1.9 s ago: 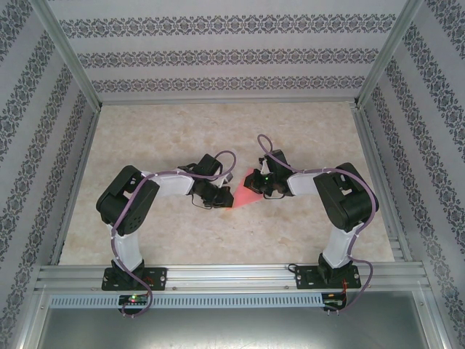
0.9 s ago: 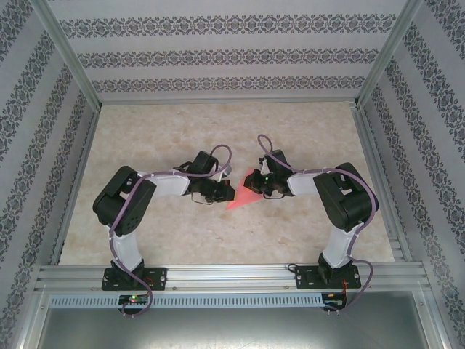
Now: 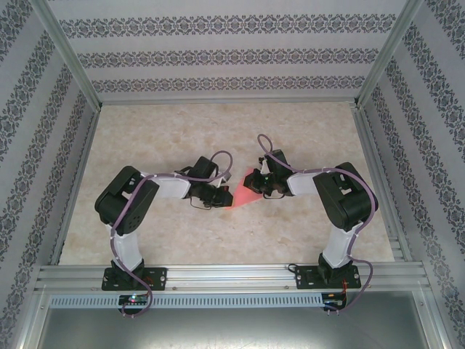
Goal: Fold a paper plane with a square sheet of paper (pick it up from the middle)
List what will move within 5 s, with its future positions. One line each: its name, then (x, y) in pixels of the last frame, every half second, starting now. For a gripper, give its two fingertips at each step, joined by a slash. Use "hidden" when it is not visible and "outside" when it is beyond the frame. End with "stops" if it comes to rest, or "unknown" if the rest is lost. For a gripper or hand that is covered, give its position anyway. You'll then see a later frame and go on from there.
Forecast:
robot's left gripper: (232, 205)/(233, 205) (228, 206)/(228, 206) (230, 204)/(231, 204) (229, 204)/(230, 204) (229, 204)/(230, 204) (229, 204)/(230, 204) (229, 204)/(230, 204) (229, 205)/(230, 204) (226, 199)/(233, 198) (199, 173)/(219, 170) (189, 178)/(210, 172)
robot's right gripper: (245, 185)/(246, 185) (245, 185)/(245, 185) (245, 184)/(246, 185) (236, 187)/(237, 187) (234, 192)/(234, 192) (234, 197)/(234, 197) (252, 186)/(252, 186) (267, 176)/(267, 176) (274, 165)/(280, 171) (256, 180)/(265, 189) (250, 180)/(256, 187)

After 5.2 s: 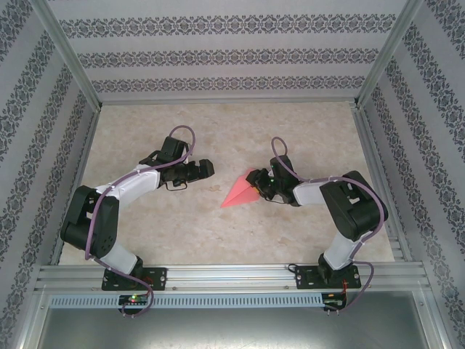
pink folded paper: (243, 189) (238, 173) (229, 155) (225, 152) (221, 157) hidden (198, 177) (198, 177) (202, 178) (212, 181) (220, 184)
robot's left gripper: (190, 178)/(211, 172) (196, 186)/(213, 175) (212, 175)/(221, 161) (218, 164)/(221, 154) (218, 163)/(219, 162) (195, 169)/(196, 169) (190, 174)/(197, 177) (187, 170)/(212, 170) (157, 185)/(179, 173) (161, 185)/(181, 171) (169, 185)/(188, 172)
robot's right gripper: (247, 180)/(252, 185) (241, 173)/(242, 173) (229, 145)/(230, 146) (227, 145)/(227, 146) (226, 149)/(227, 154) (251, 149)/(263, 157) (268, 162)/(282, 170) (255, 172)/(269, 177) (197, 180)/(203, 181) (204, 191)/(210, 191) (229, 198)/(236, 195)

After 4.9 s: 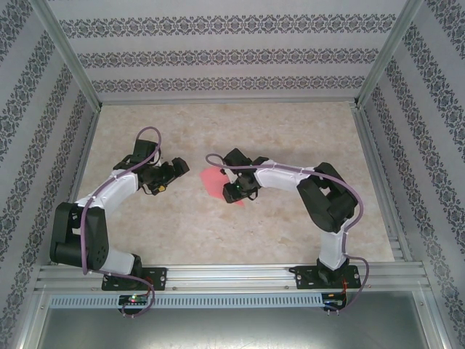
robot's left gripper: (167, 185)/(186, 171) (182, 189)/(199, 175) (197, 195)/(210, 184) (207, 195)/(214, 188) (211, 192)/(217, 186) (216, 185)/(220, 182) (219, 182)/(220, 181) (219, 183)/(219, 182) (218, 183)/(219, 182) (217, 184)/(219, 182) (196, 172)/(203, 164)
robot's right gripper: (229, 198)/(235, 196) (223, 186)/(230, 186) (229, 186)/(235, 188) (230, 184)/(235, 186) (230, 183)/(235, 186) (230, 183)/(235, 186) (230, 181)/(238, 185) (225, 191)/(239, 184) (221, 198)/(230, 186) (224, 190)/(227, 186) (225, 191)/(225, 191)

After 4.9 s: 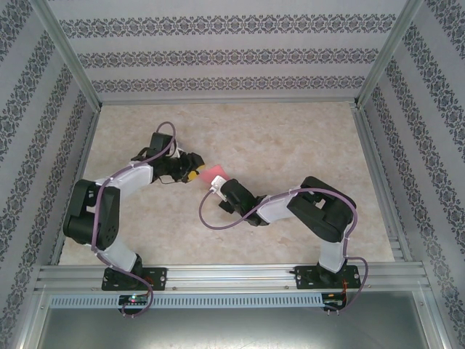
robot's left gripper: (199, 173)/(205, 166) (192, 183)/(200, 174) (199, 179)/(204, 173) (210, 182)/(214, 178) (212, 182)/(216, 178) (216, 183)/(218, 180) stops

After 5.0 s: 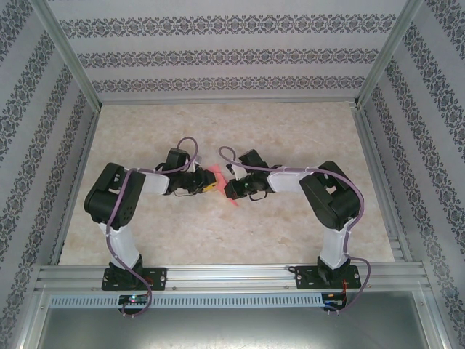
robot's right gripper: (226, 194)/(226, 194) (224, 194)/(224, 194) (224, 194)/(224, 194) (225, 196)/(228, 196) (229, 198)/(230, 199) (231, 200)/(233, 200) (233, 198)/(237, 198) (225, 196)/(225, 196) (225, 198)/(225, 198) (228, 202)/(228, 202) (239, 212)/(239, 212)

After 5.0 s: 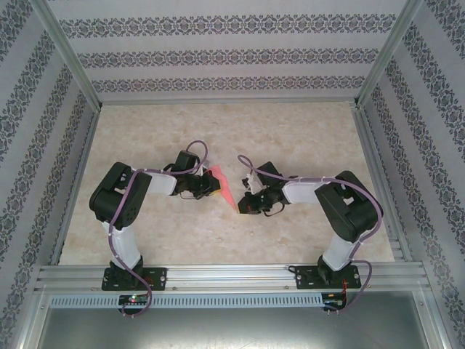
robot's left gripper: (220, 189)/(221, 189) (221, 189)/(221, 189) (221, 187)/(222, 186) (214, 176)/(217, 175) (213, 178)/(216, 177) (196, 164)/(198, 163) (200, 161)/(201, 160) (221, 179)/(221, 179) stops
robot's right gripper: (239, 212)/(239, 212) (226, 194)/(226, 194) (227, 198)/(227, 198) (227, 198)/(227, 198) (227, 199)/(227, 199) (228, 200)/(228, 200) (228, 199)/(228, 199) (227, 198)/(227, 198) (220, 189)/(220, 189) (224, 198)/(224, 198) (234, 212)/(235, 212)

